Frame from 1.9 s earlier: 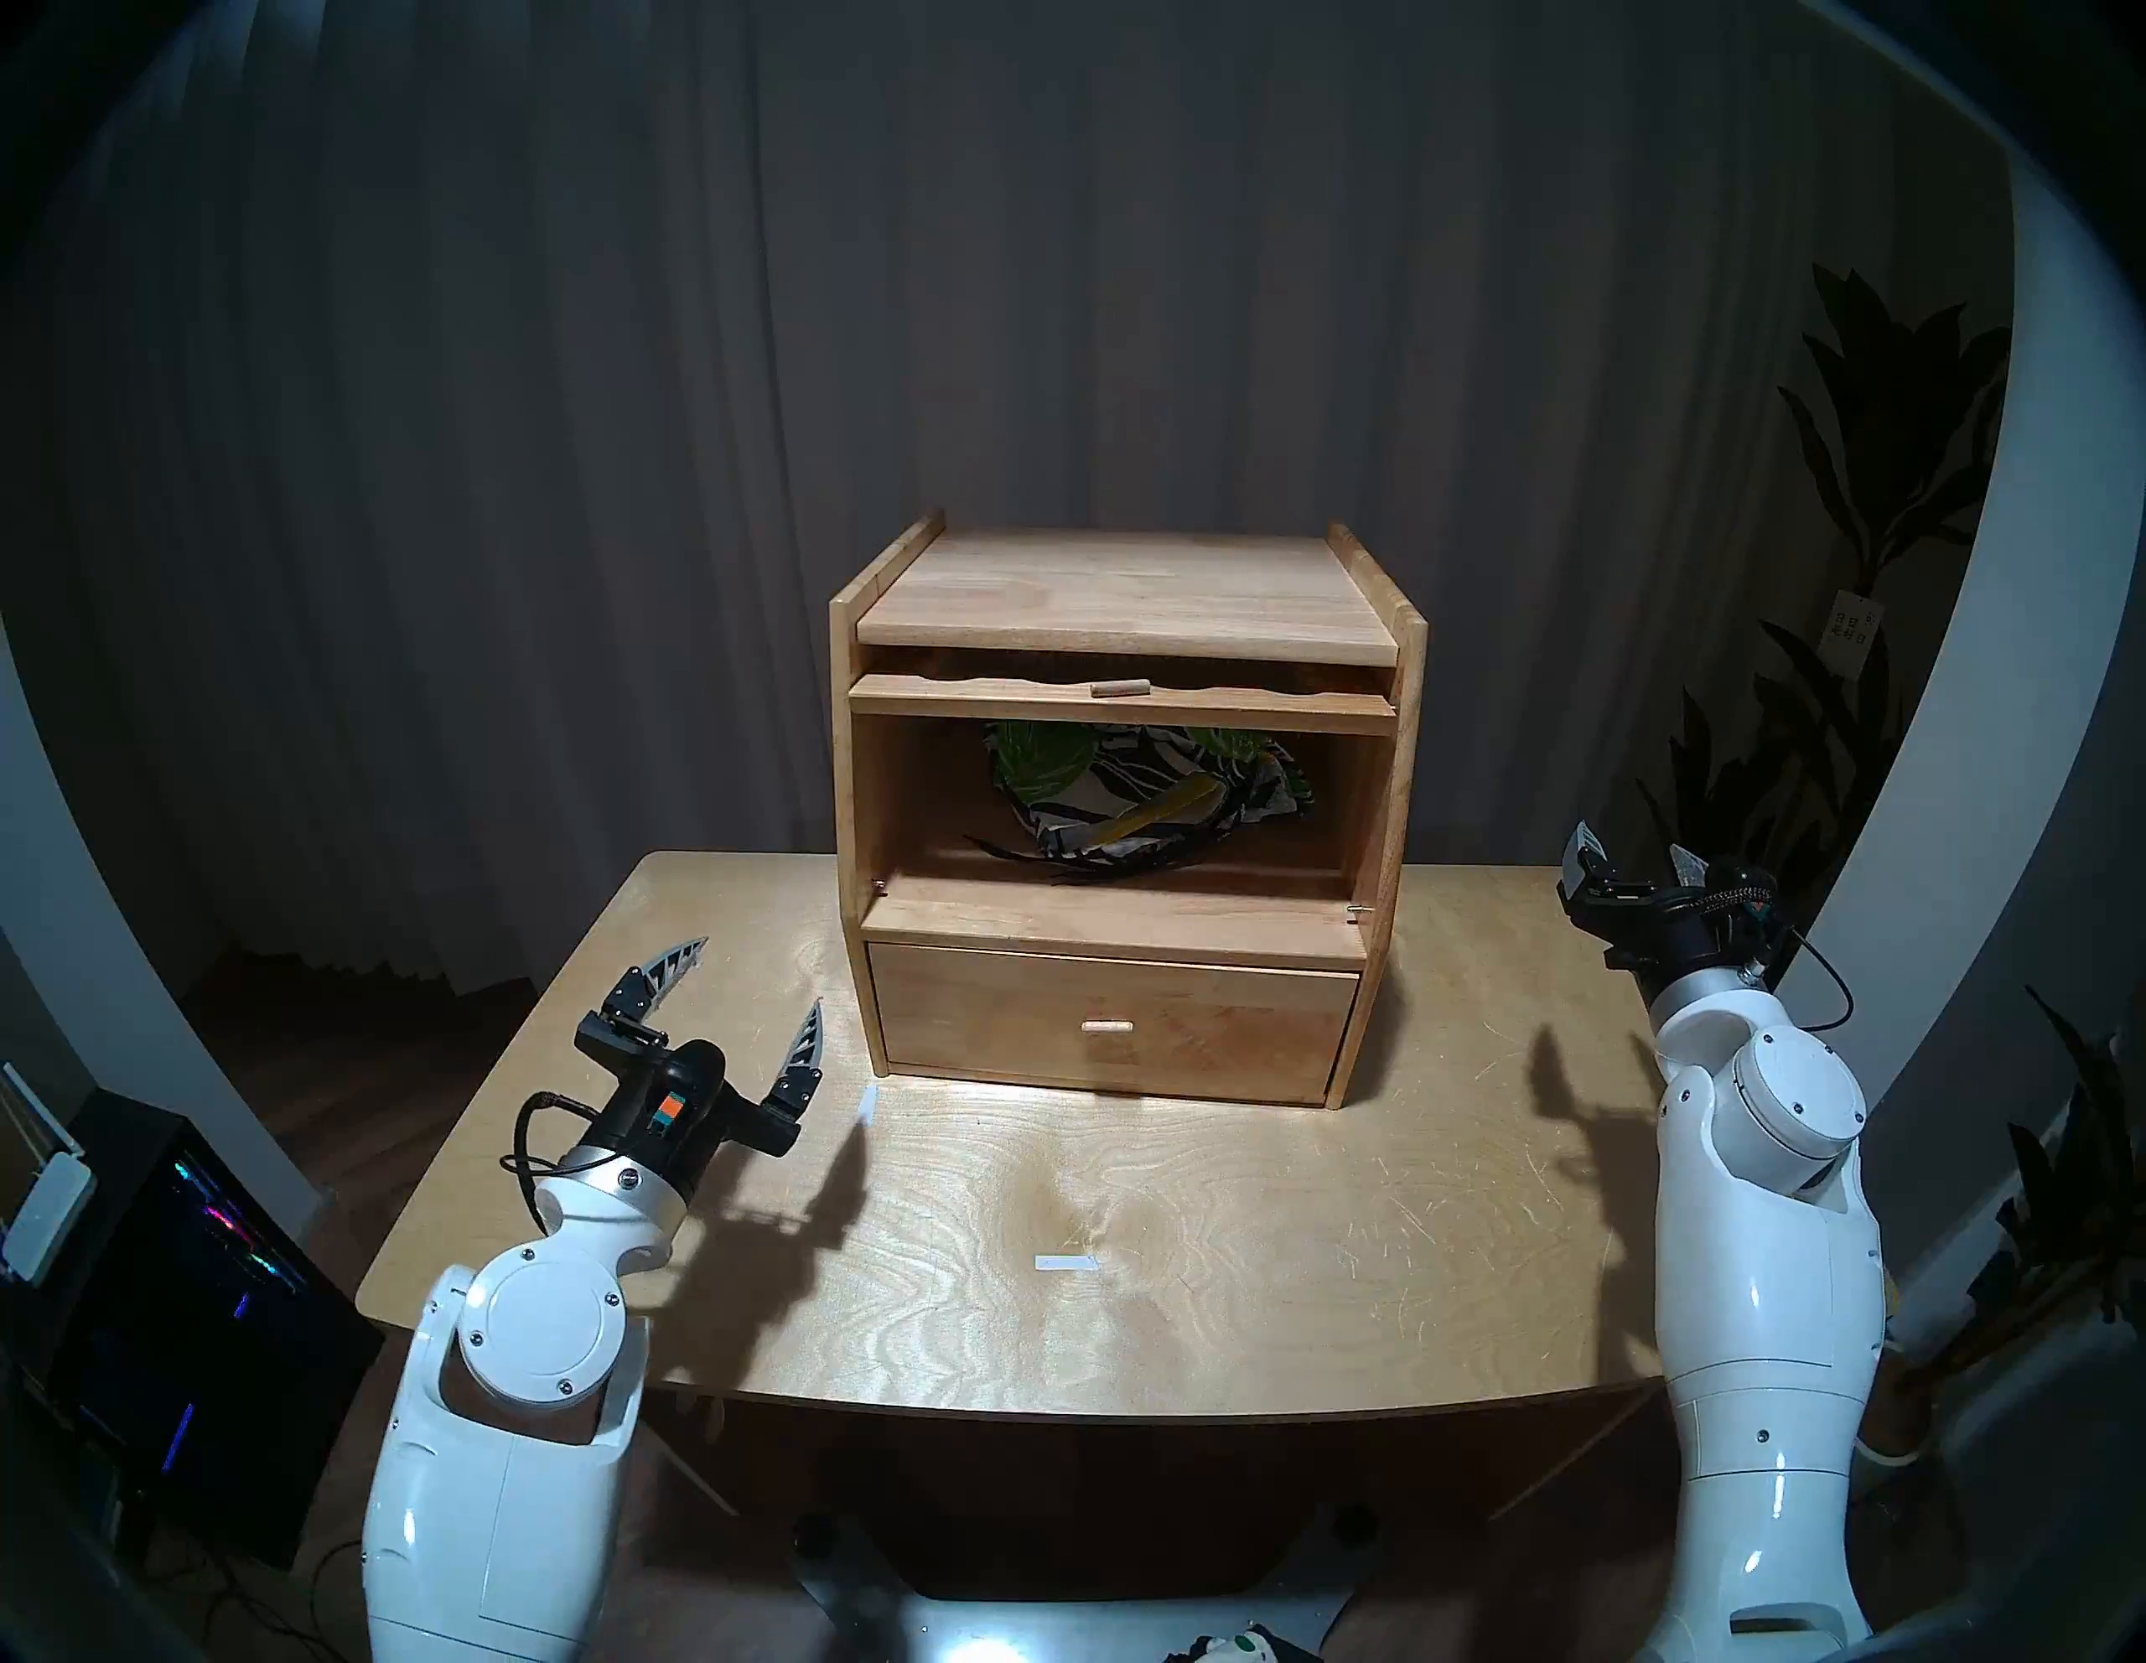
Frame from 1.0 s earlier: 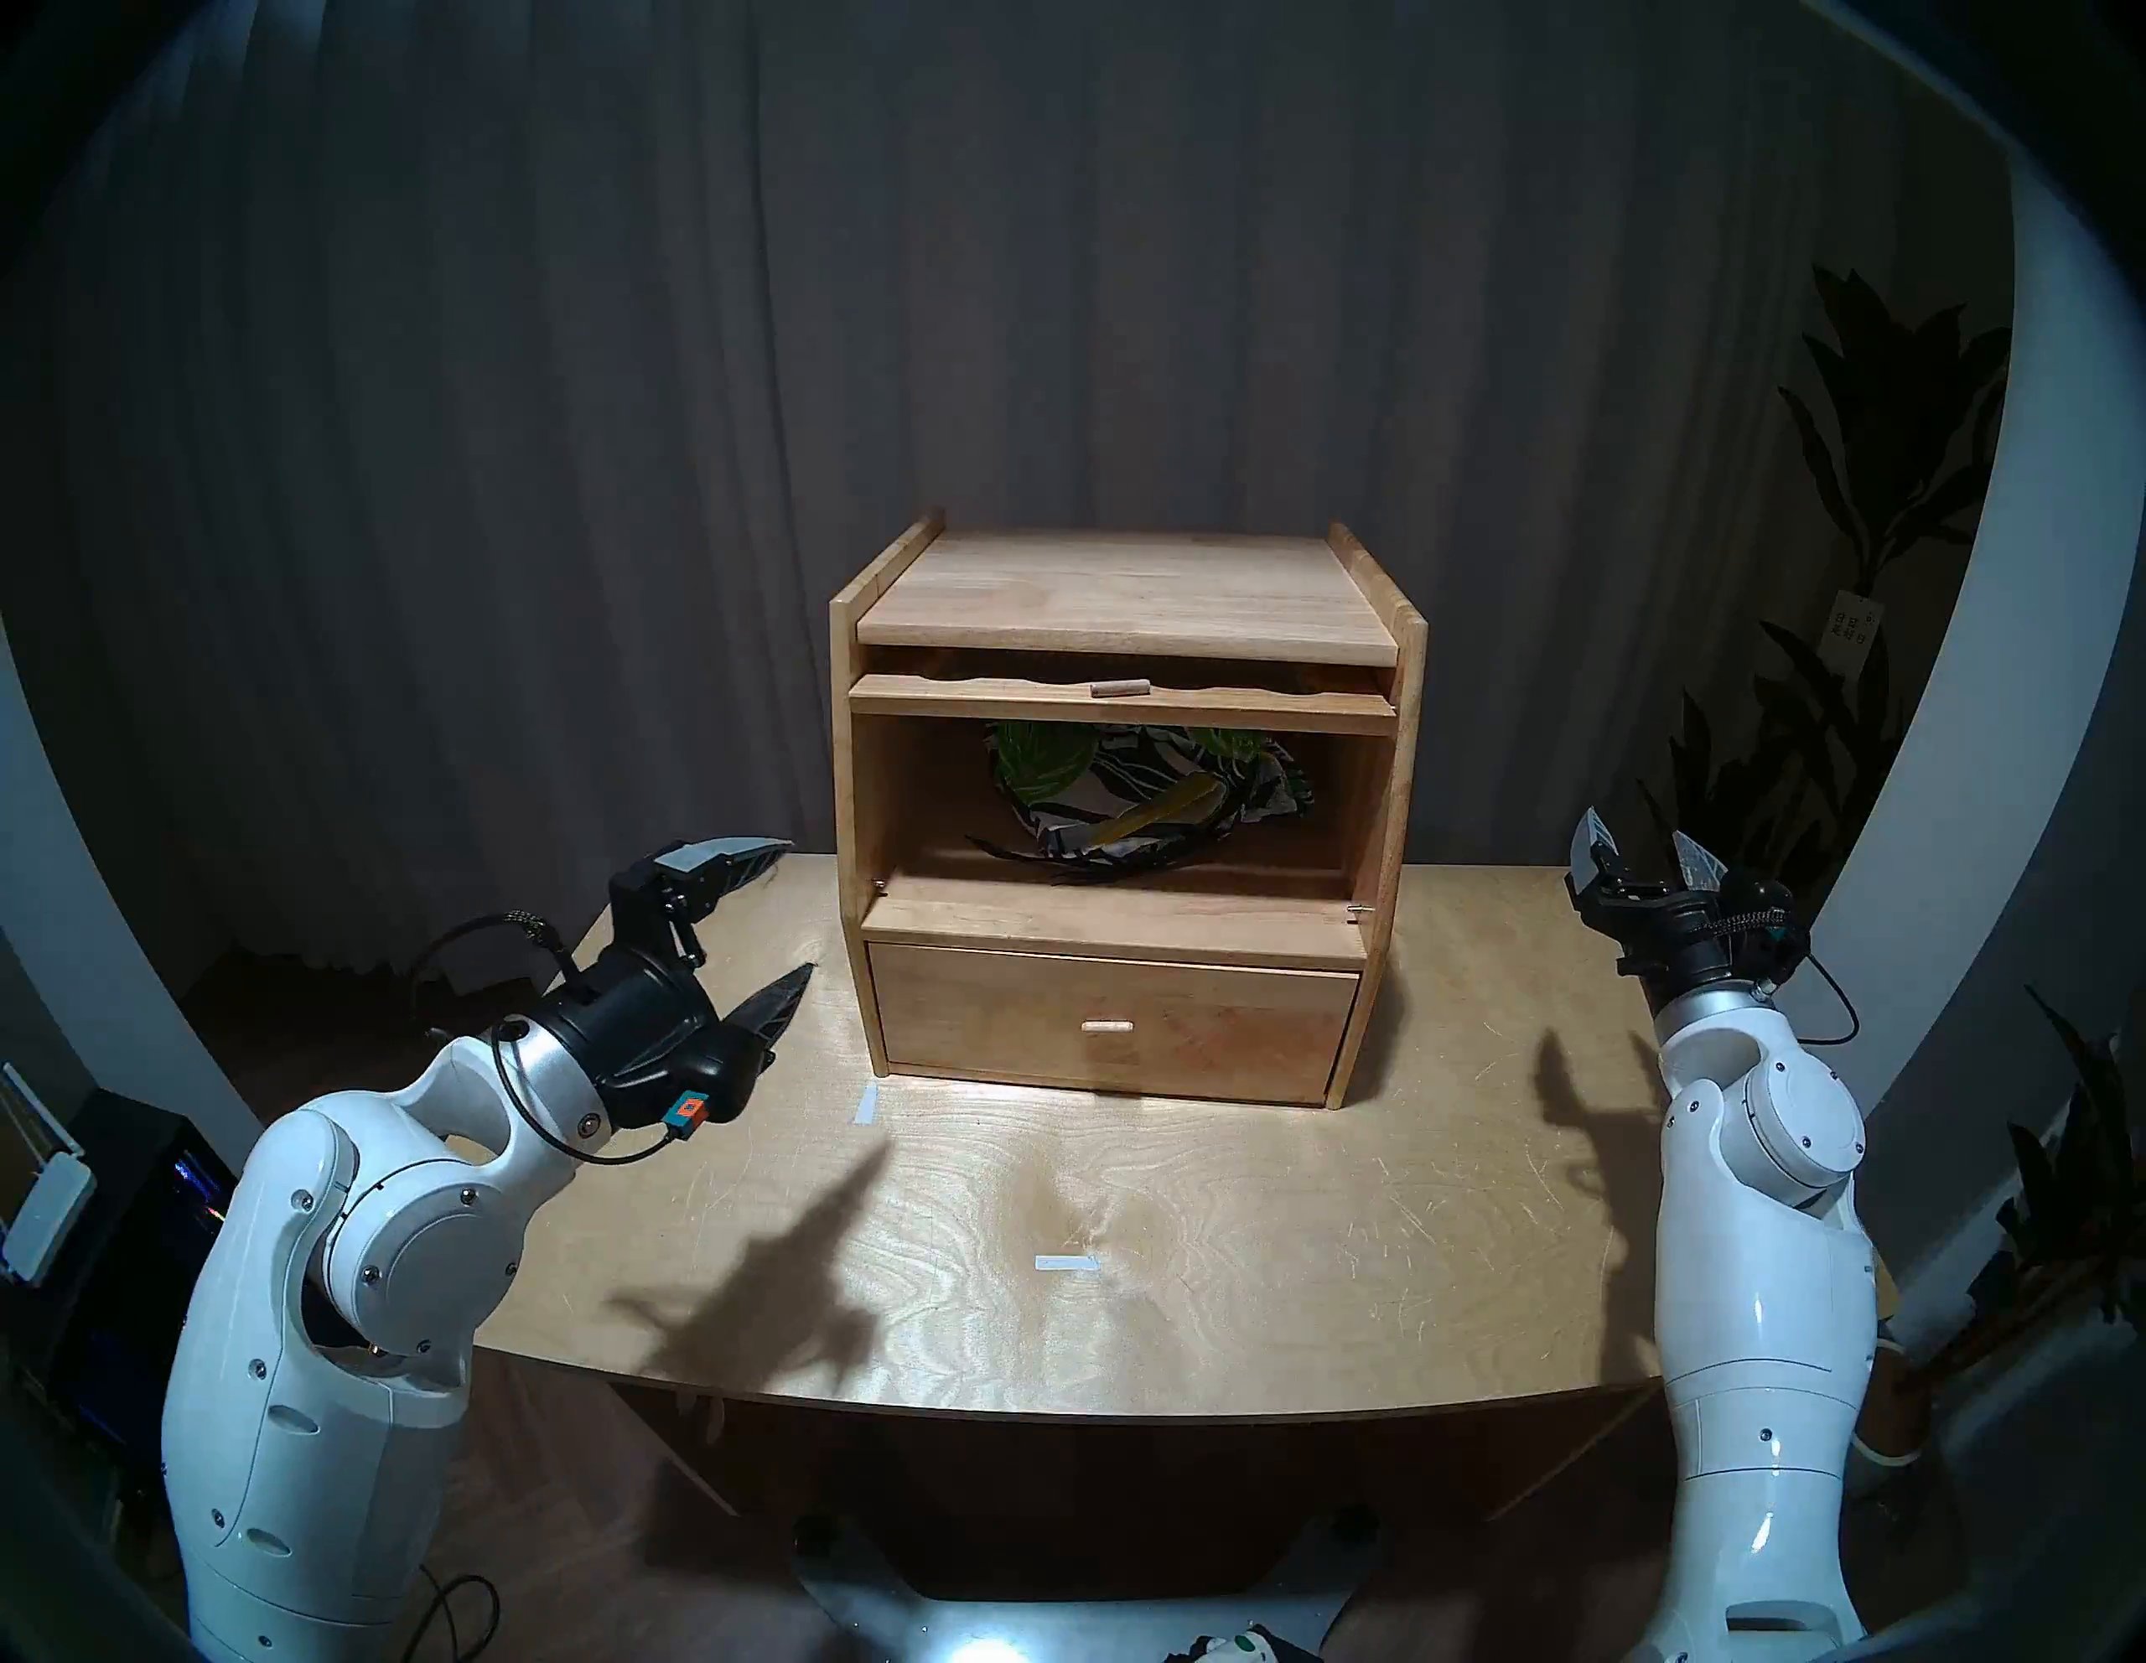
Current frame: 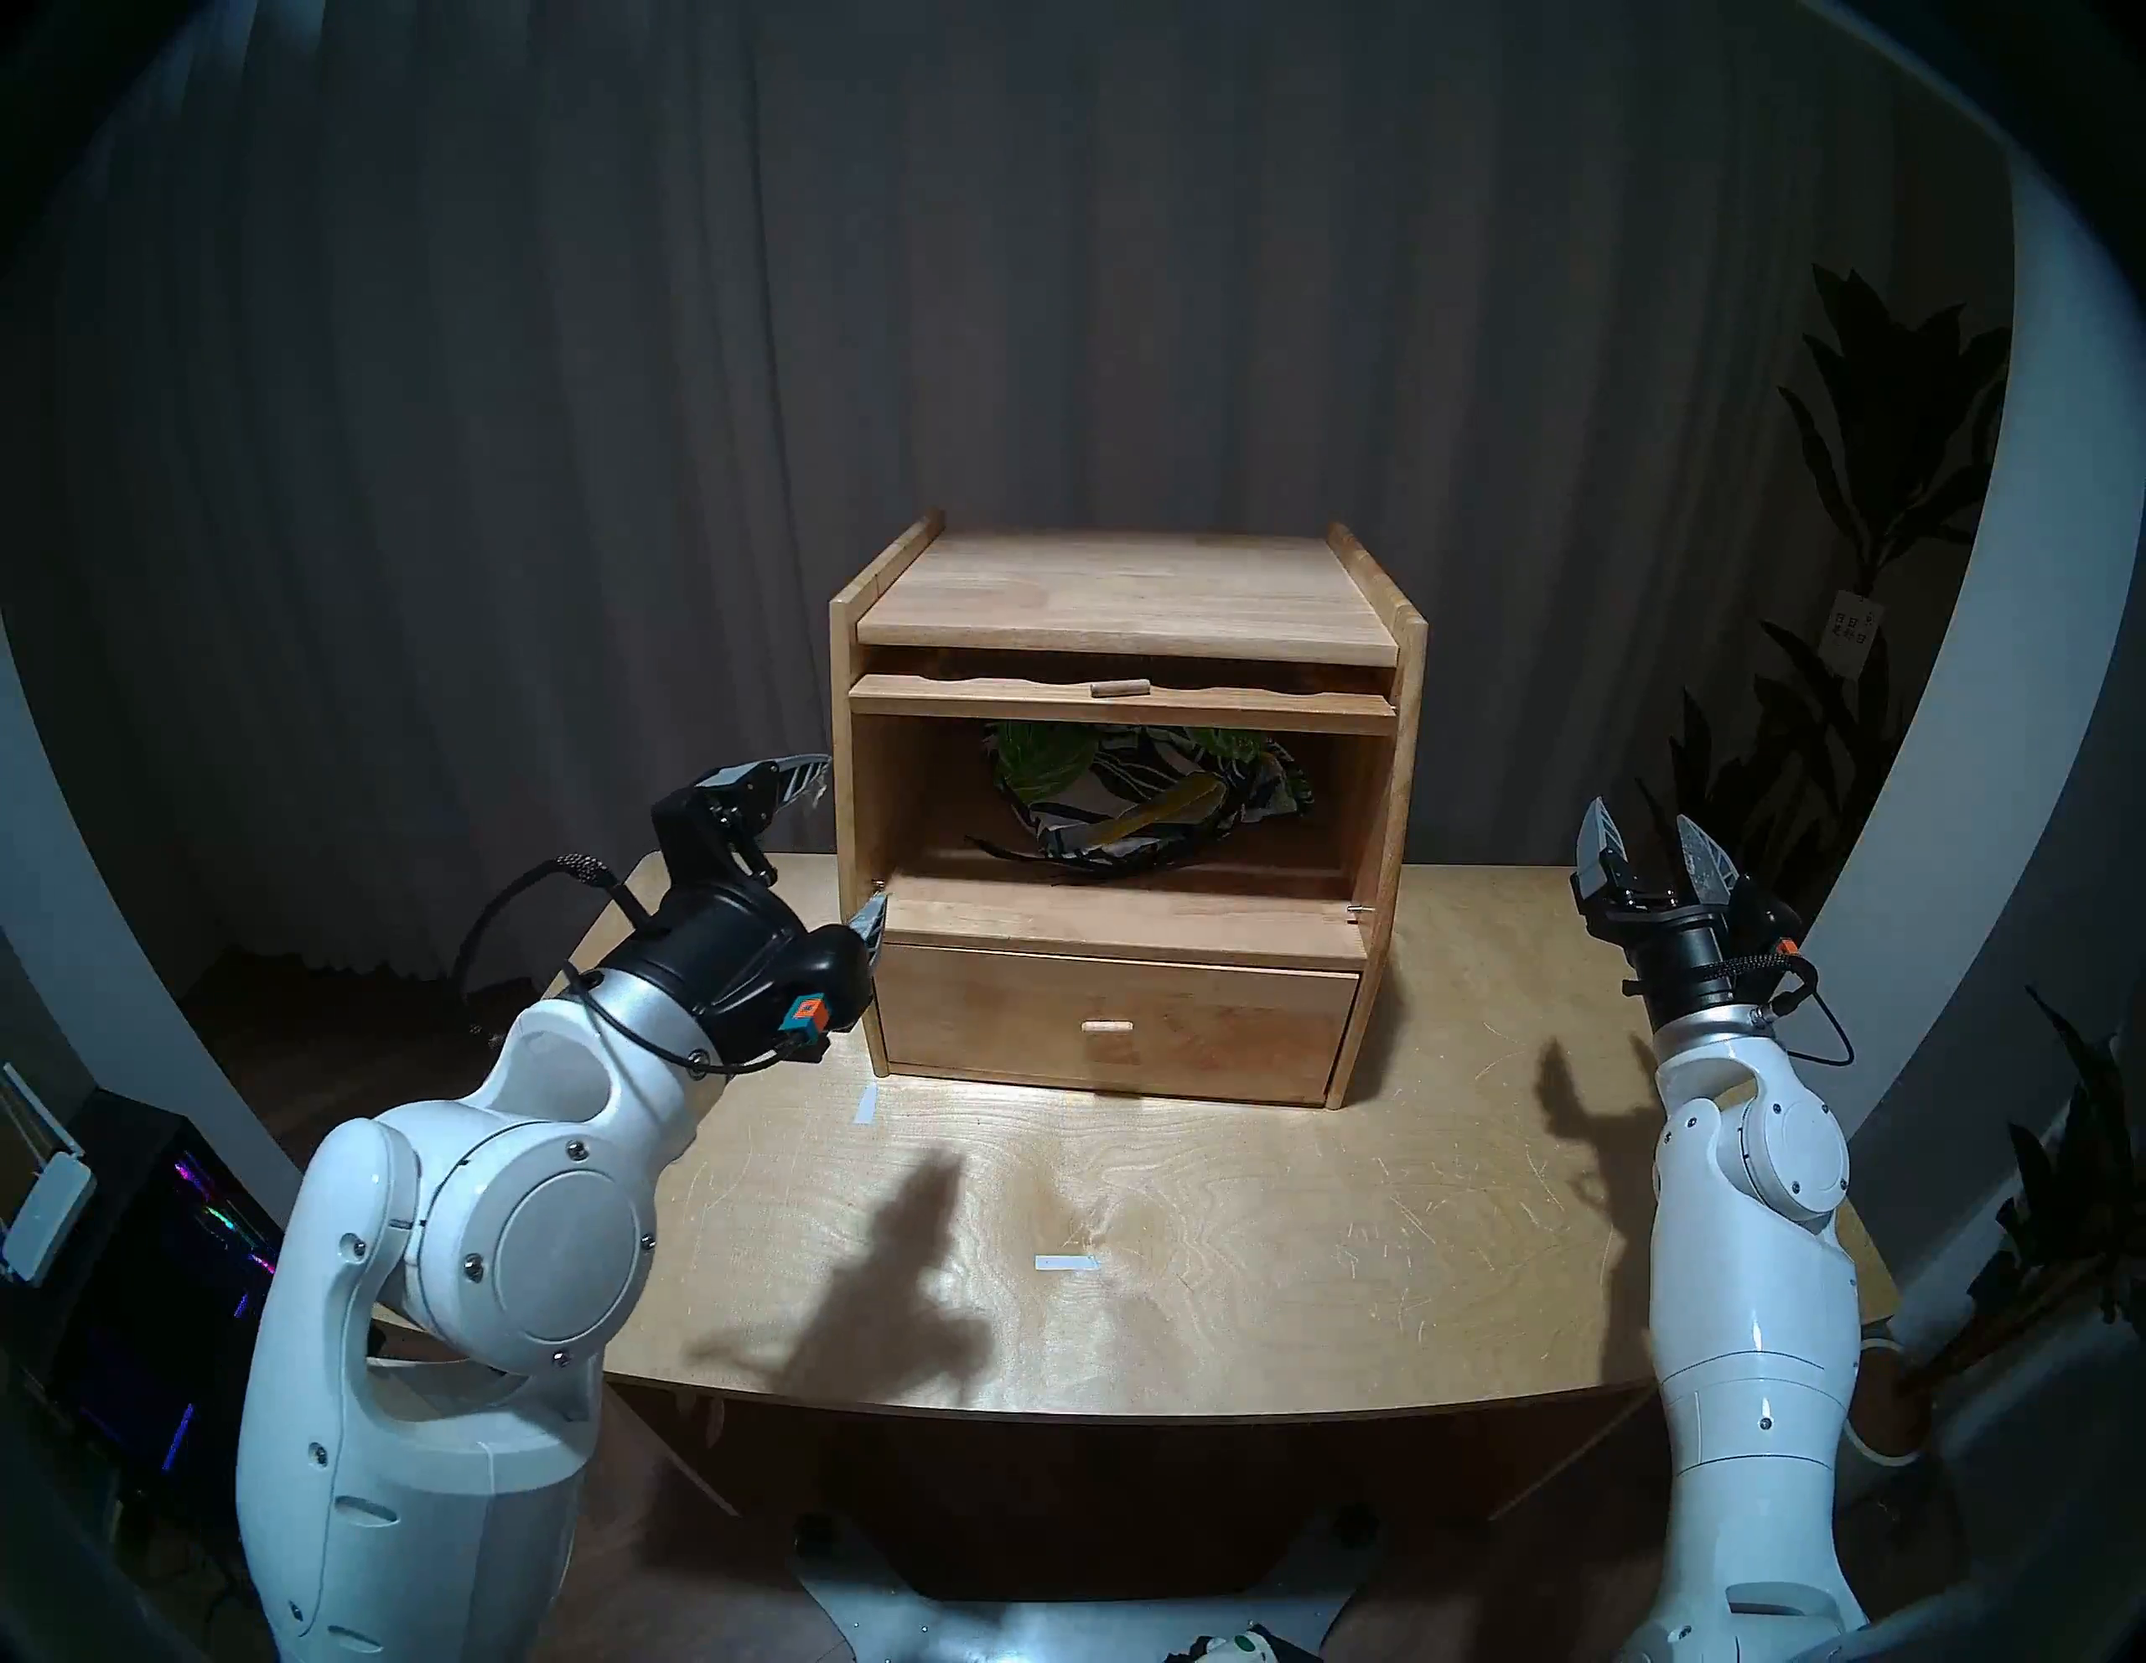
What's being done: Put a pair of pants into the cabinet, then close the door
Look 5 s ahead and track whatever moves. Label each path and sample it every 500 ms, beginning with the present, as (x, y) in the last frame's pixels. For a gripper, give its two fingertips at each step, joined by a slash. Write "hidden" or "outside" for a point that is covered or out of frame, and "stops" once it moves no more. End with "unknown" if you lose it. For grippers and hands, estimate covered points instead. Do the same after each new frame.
robot's left gripper: (825, 771)/(875, 892) (905, 746)/(934, 859) (916, 687)/(935, 795) (956, 655)/(958, 758) (1001, 649)/(981, 752) (1000, 636)/(994, 749) (986, 607)/(990, 727) (923, 650)/(939, 759) (968, 647)/(979, 754) (997, 676)/(994, 777) (972, 656)/(971, 755)

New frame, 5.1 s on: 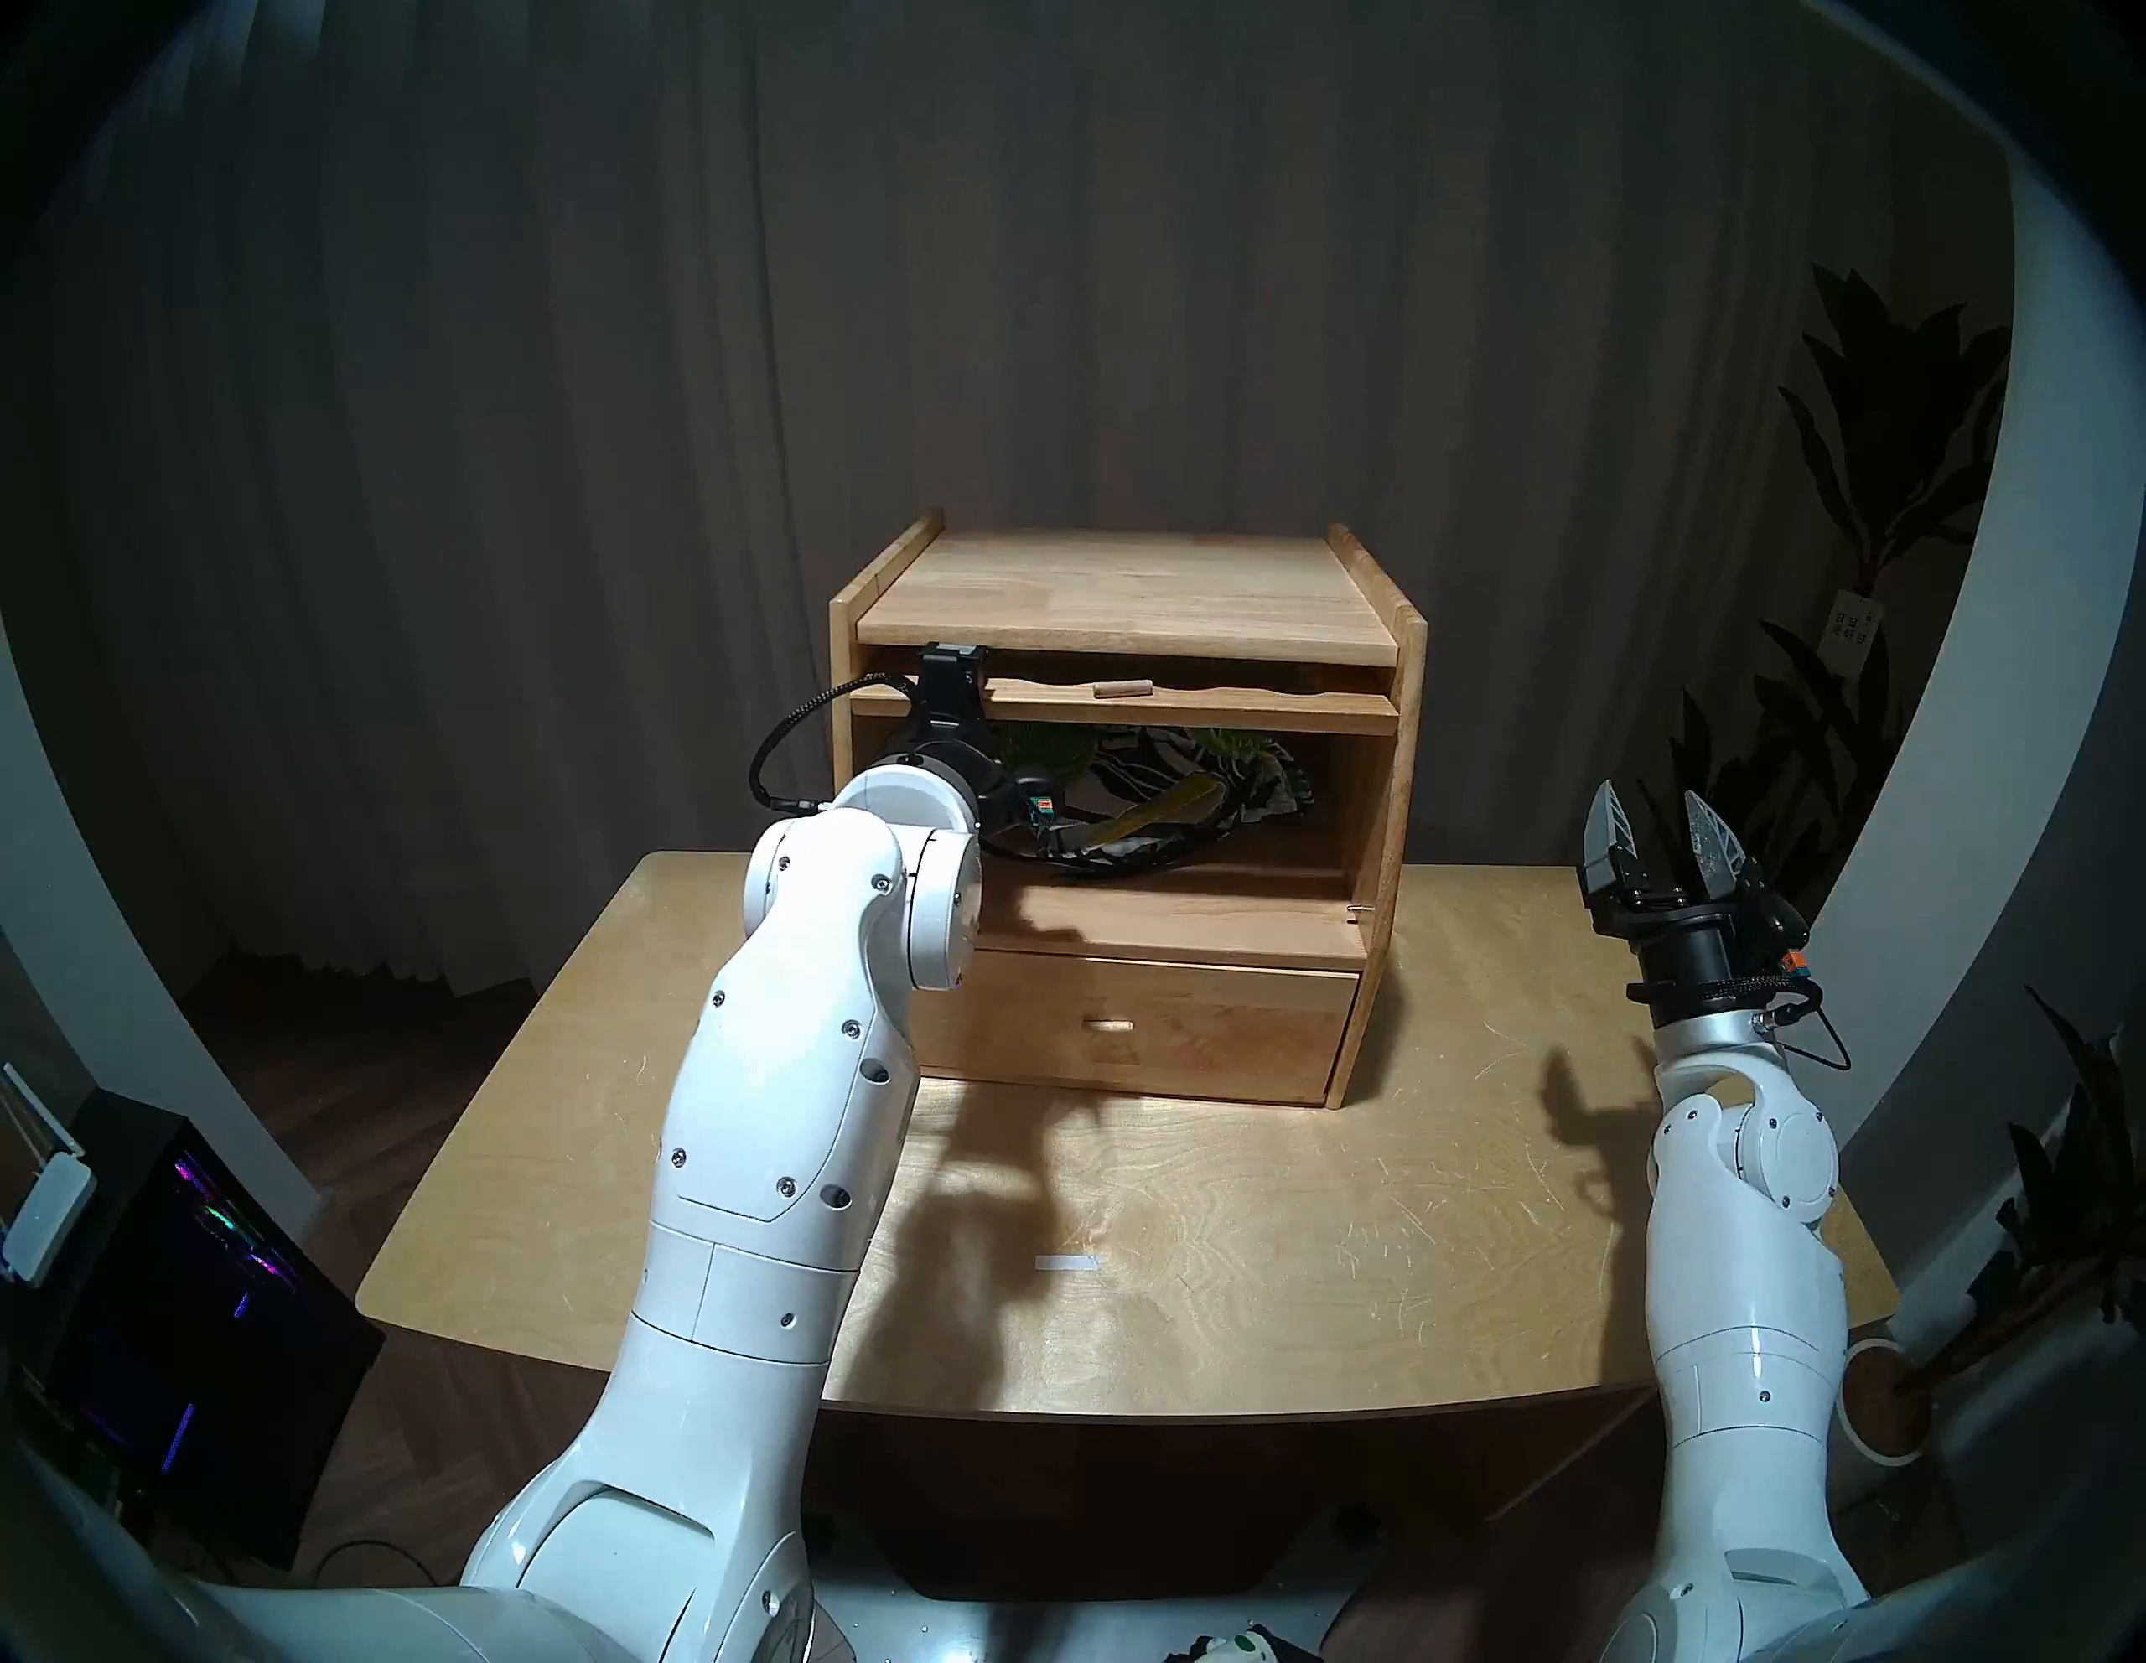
wooden cabinet door with wavy glass window: (1123, 667) (1123, 667) (1127, 671) (1125, 677) (1124, 683) (1121, 708) (1122, 736) (1122, 767) (1120, 793) stops
robot's left gripper: (977, 657)/(977, 755) (1007, 659)/(1008, 757) (1016, 663)/(1017, 687) (1017, 685)/(1018, 707) (998, 700)/(1000, 710) (986, 747)/(988, 756) (971, 784)/(973, 794) (977, 833)/(978, 838) (716, 771)/(791, 878) (520, 825)/(626, 910) (553, 875)/(662, 943)

